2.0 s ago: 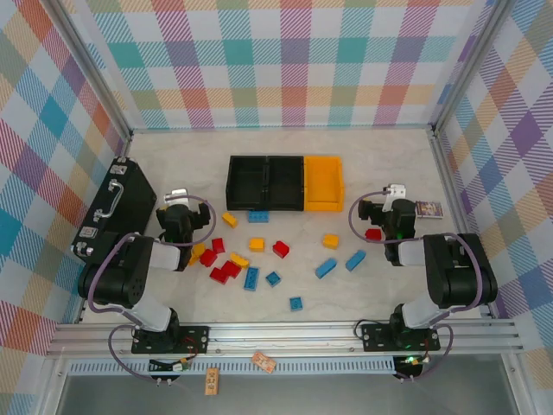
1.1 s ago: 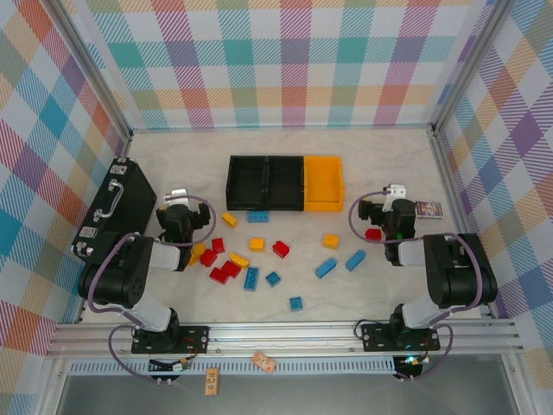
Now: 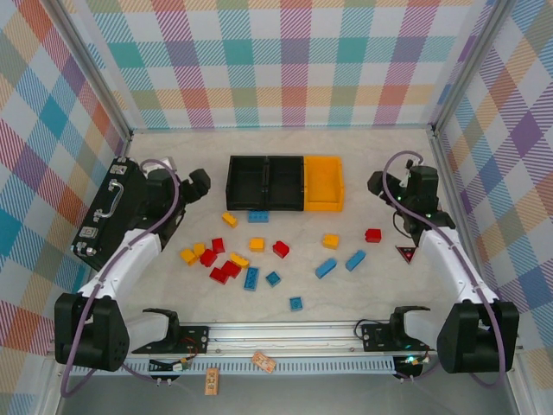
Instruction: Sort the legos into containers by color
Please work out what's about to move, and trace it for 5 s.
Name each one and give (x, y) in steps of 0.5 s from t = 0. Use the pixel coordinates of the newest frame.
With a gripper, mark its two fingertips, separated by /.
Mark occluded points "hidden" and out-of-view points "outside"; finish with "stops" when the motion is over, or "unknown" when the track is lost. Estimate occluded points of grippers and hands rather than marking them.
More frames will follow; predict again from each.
long blue lego brick: (355, 260) (355, 260) (355, 260) (355, 252) (343, 206) (327, 185) (324, 190) (319, 191) stops
robot's left gripper: (177, 186)/(200, 175) (235, 224)/(251, 221) (262, 243)/(279, 244) (265, 242)/(282, 243) (267, 239)/(282, 238) (261, 237)/(278, 234) (253, 242)/(271, 238) (246, 240)/(264, 237) (237, 241)/(256, 237) (248, 245)/(267, 243) (252, 247)/(270, 245)
robot's right gripper: (375, 178)/(395, 189) (366, 219)/(382, 228) (351, 251)/(368, 259) (356, 255)/(361, 257) (344, 200)/(349, 202) (324, 181)/(329, 182) (320, 184)/(327, 185) (319, 176)/(330, 178) (327, 209)/(339, 211) (331, 240)/(346, 243) (320, 264)/(337, 268)

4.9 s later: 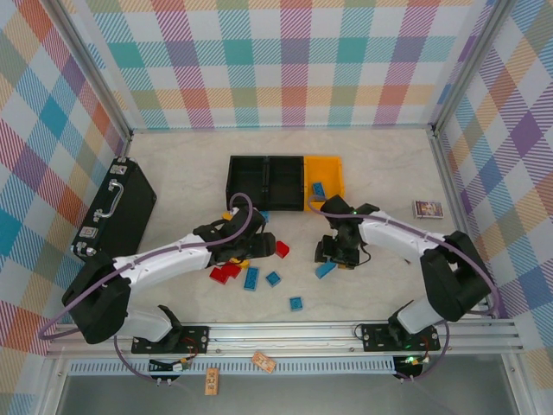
long blue lego brick: (326, 268) (328, 259) (326, 222) (325, 189) (328, 187) (329, 191) stops
robot's left gripper: (252, 246)/(270, 244) (255, 247)/(272, 245) (254, 246)/(272, 244) (257, 243)/(274, 240) (261, 237)/(279, 233) (260, 237)/(278, 233) (253, 238)/(272, 234) (243, 245)/(263, 242) (247, 242)/(267, 240) (246, 243)/(264, 242) (247, 242)/(259, 242)
robot's right gripper: (321, 262)/(338, 266) (324, 267)/(330, 268) (317, 235)/(323, 236) (321, 187)/(327, 188) (325, 188)/(331, 188) (322, 187)/(332, 187) (322, 180)/(334, 181) (324, 213)/(337, 214) (324, 236)/(337, 238) (321, 239)/(334, 241) (320, 239)/(333, 241)

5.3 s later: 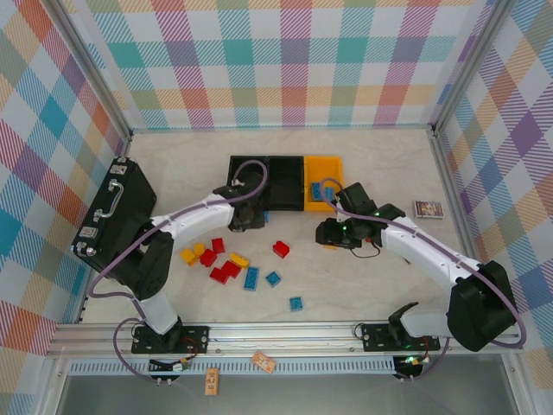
square yellow lego brick: (188, 257) (188, 257) (188, 257) (188, 257) (188, 257) (188, 257) (189, 257) (188, 258) (187, 262) (188, 247) (211, 214)
robot's left gripper: (242, 221)/(254, 220) (239, 185)/(251, 183) (240, 187)/(253, 186) (240, 187)/(255, 185) (213, 209)/(230, 204) (178, 254)/(195, 243) (171, 260)/(188, 245) (177, 258)/(189, 246) (178, 267)/(186, 259) (179, 255)/(186, 248) (204, 211)/(212, 206)
robot's right gripper: (319, 239)/(331, 241) (315, 240)/(327, 242) (315, 242)/(327, 244) (315, 242)/(327, 244) (297, 240)/(309, 240) (279, 245)/(291, 243) (275, 246)/(286, 244) (275, 246)/(287, 244) (275, 246)/(286, 244) (275, 245)/(287, 243) (276, 236)/(288, 234)

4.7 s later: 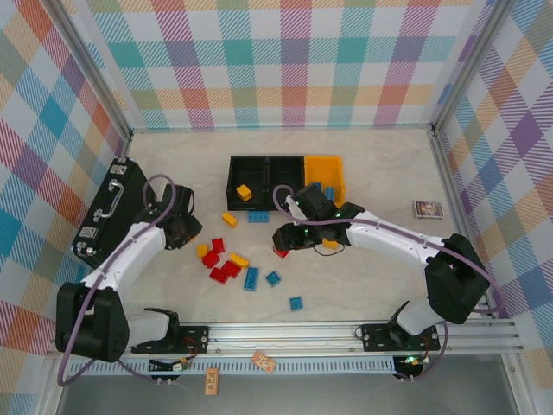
square yellow lego brick: (189, 235) (226, 201) (237, 193) (249, 185) (256, 186) stops
robot's left gripper: (183, 236)/(191, 230) (221, 200)/(229, 196) (241, 188)/(249, 184) (244, 184)/(254, 180) (246, 184)/(258, 179) (241, 195)/(255, 190) (240, 220)/(254, 216) (227, 249)/(242, 243) (224, 253)/(239, 246) stops
robot's right gripper: (276, 245)/(287, 243) (278, 224)/(291, 223) (285, 215)/(298, 215) (287, 218)/(300, 218) (289, 218)/(303, 218) (295, 226)/(309, 225) (299, 232)/(315, 231) (283, 248)/(298, 244) (274, 253)/(288, 247) (276, 251)/(284, 247) (277, 210)/(286, 208)

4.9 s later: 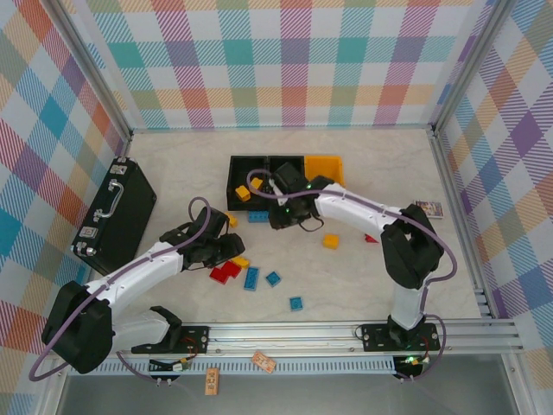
square red lego brick: hidden hidden hidden (211, 259) hidden hidden hidden hidden hidden hidden (280, 194)
robot's left gripper: (225, 255)/(239, 248) (227, 254)/(241, 248) (227, 254)/(241, 247) (225, 254)/(240, 247) (203, 264)/(221, 254) (202, 263)/(221, 253) (202, 262)/(217, 255) (201, 260)/(212, 254) (208, 238)/(220, 232) (246, 211)/(258, 208) (274, 192)/(286, 190)
robot's right gripper: (276, 222)/(284, 220) (278, 193)/(286, 192) (277, 193)/(289, 191) (283, 193)/(295, 191) (284, 215)/(297, 213) (287, 224)/(300, 222) (287, 223)/(300, 222) (285, 226)/(298, 224) (283, 222)/(295, 221) (303, 218)/(315, 219) (315, 217)/(328, 219)

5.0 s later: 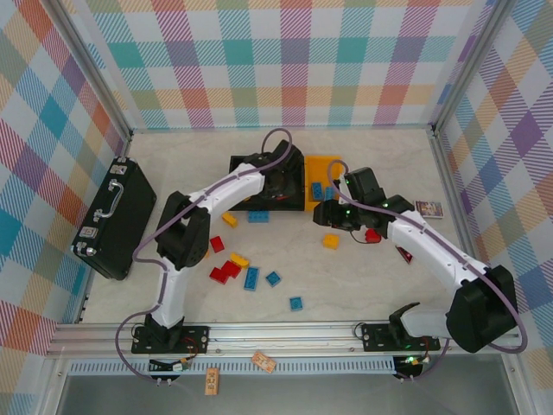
square red lego brick: (373, 235) (373, 235) (373, 235) (373, 235) (373, 235) (369, 236) (364, 233) (330, 196) (317, 190) (305, 185) (294, 180)
robot's left gripper: (275, 192)/(287, 190) (280, 191)/(292, 189) (279, 187)/(295, 185) (286, 186)/(303, 185) (273, 221)/(290, 220) (270, 226)/(287, 224) (269, 228)/(285, 226) (249, 236)/(265, 231) (234, 242)/(250, 236) (231, 244)/(248, 237) (229, 245)/(245, 238)
robot's right gripper: (316, 217)/(328, 219) (320, 217)/(332, 219) (323, 216)/(338, 219) (352, 216)/(373, 226) (362, 223)/(385, 229) (358, 231)/(376, 235) (358, 230)/(370, 233) (322, 192)/(335, 192) (291, 183)/(303, 183) (288, 180)/(299, 178) (284, 178)/(298, 175)

